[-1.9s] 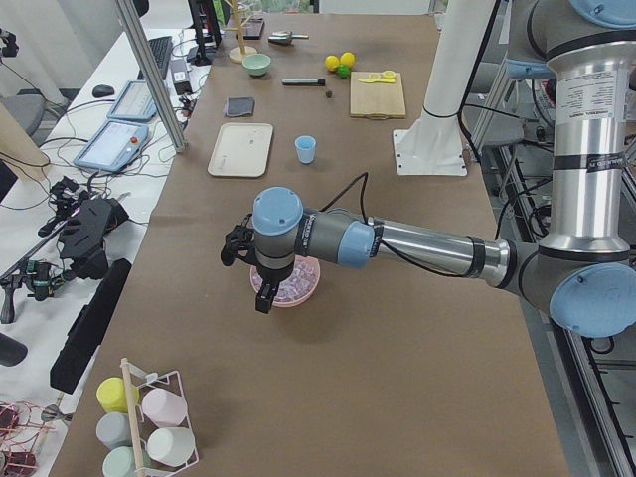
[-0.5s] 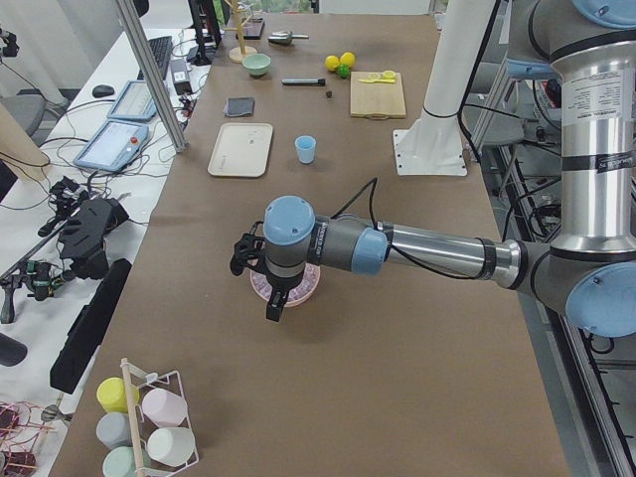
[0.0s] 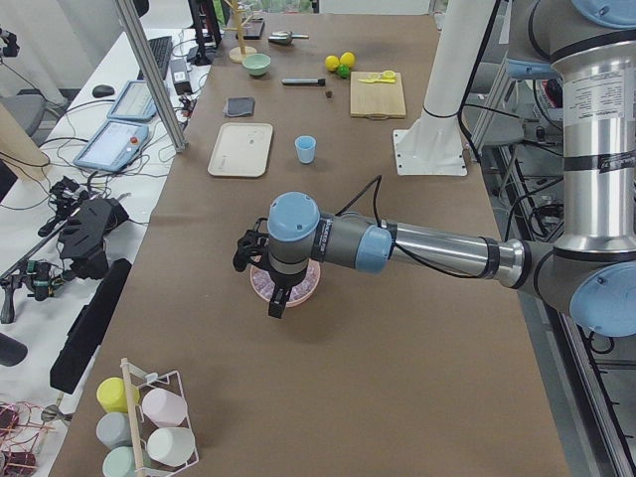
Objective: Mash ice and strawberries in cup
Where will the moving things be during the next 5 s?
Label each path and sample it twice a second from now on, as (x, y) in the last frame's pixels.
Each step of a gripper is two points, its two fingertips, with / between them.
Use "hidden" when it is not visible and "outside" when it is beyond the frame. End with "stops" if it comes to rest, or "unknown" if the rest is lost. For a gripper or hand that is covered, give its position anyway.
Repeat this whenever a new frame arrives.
robot's left gripper: (278, 312)/(291, 279) (277, 311)/(290, 278) (280, 313)/(293, 280) (281, 313)/(294, 280) (274, 303)/(291, 273) (270, 292)/(292, 270) (274, 281)/(296, 264) (275, 282)/(297, 270) (273, 284)/(294, 273) (273, 289)/(293, 278) (276, 290)/(291, 281)

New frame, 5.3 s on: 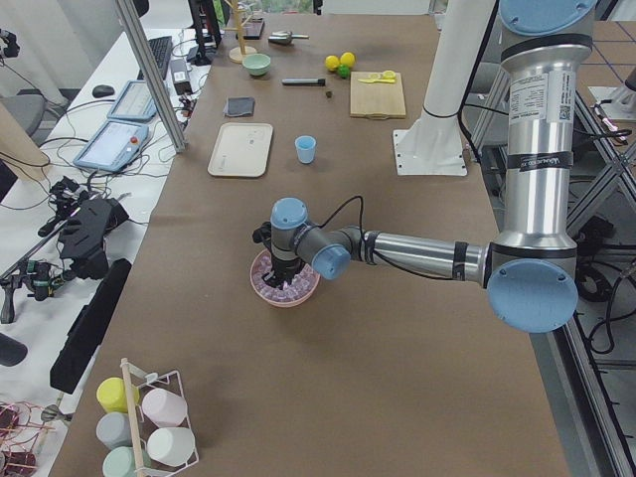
robot's left gripper: (280, 289)/(288, 284) (284, 273)/(290, 269) (284, 216)/(289, 212) (297, 174)/(301, 169) (305, 151)/(307, 147) (307, 145)/(309, 141) (306, 145)/(310, 138) (295, 157)/(304, 140) (292, 201)/(304, 183) (299, 249)/(311, 228) (307, 271)/(308, 247)

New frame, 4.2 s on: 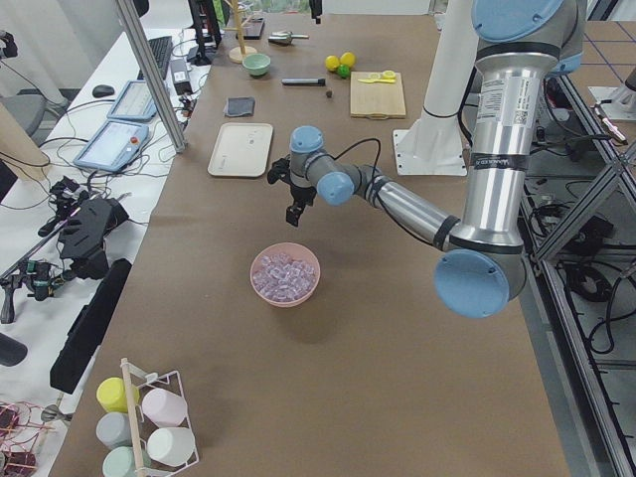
robot's left gripper: (295, 226)/(309, 208) (303, 261)/(309, 238) (307, 277)/(308, 253) (304, 286)/(309, 264) (303, 291)/(309, 273) (299, 292)/(306, 275) (297, 295)/(305, 277) (298, 296)/(305, 278) (301, 293)/(307, 278) (307, 282)/(310, 276) (298, 267)/(302, 260)

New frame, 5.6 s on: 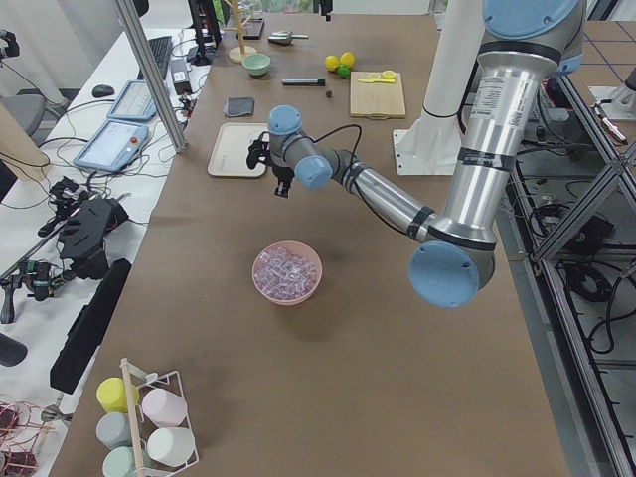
robot's left gripper: (285, 198)/(287, 191) (294, 153)/(295, 147) (300, 141)/(301, 136) (304, 141)/(305, 135) (293, 146)/(297, 131) (276, 176)/(285, 161) (268, 220)/(280, 204) (264, 255)/(275, 236) (262, 275)/(271, 253) (262, 278)/(269, 256) (260, 282)/(268, 258)

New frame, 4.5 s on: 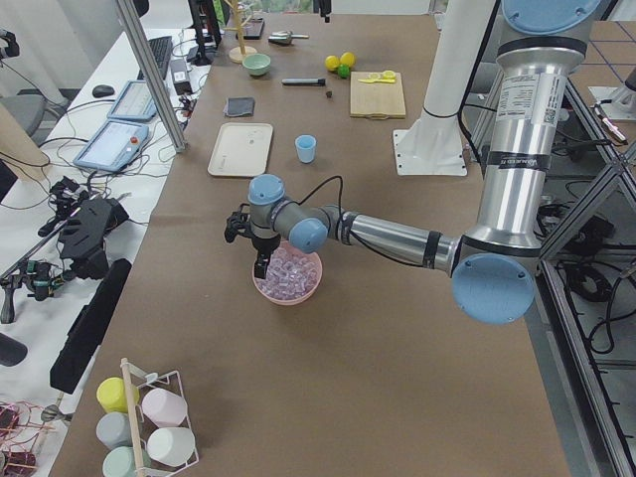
robot's left gripper: (262, 278)/(269, 256) (260, 282)/(268, 258) (261, 282)/(267, 257) (262, 282)/(269, 258) (265, 280)/(271, 257) (267, 268)/(268, 262) (269, 256)/(269, 256) (279, 270)/(282, 258) (287, 284)/(295, 264) (289, 284)/(301, 267) (287, 284)/(305, 270)

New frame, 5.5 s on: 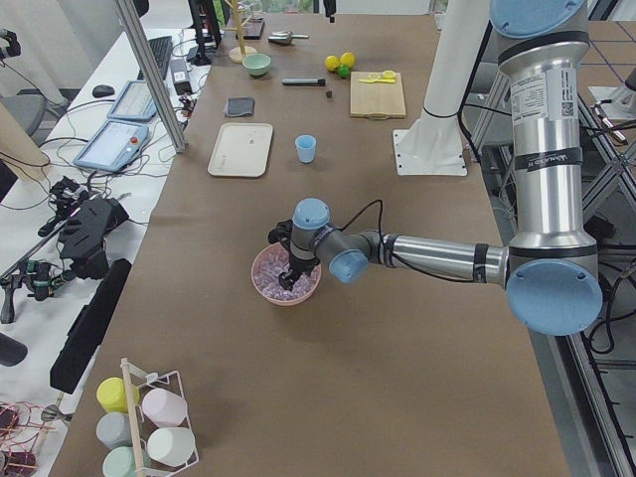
clear ice cube: (297, 286) (298, 286) (299, 283) (298, 249) (298, 215) (298, 182) (303, 162) (308, 141) hidden hidden hidden
robot's left gripper: (289, 289)/(306, 276) (292, 291)/(306, 280) (296, 287)/(302, 282) (299, 278)/(305, 273) (293, 240)/(298, 235) (295, 179)/(298, 174) (310, 141)/(312, 136) (309, 135)/(310, 130) (304, 139)/(306, 134) (299, 144)/(305, 128) (290, 150)/(298, 132)
robot's right gripper: (332, 24)/(328, 19) (333, 23)/(329, 18) (338, 21)/(333, 16) (341, 20)/(337, 16) (341, 20)/(337, 16) (340, 20)/(335, 16) (335, 20)/(330, 16) (330, 28)/(325, 24) (328, 45)/(322, 41) (330, 64)/(324, 58) (331, 84)/(324, 76)

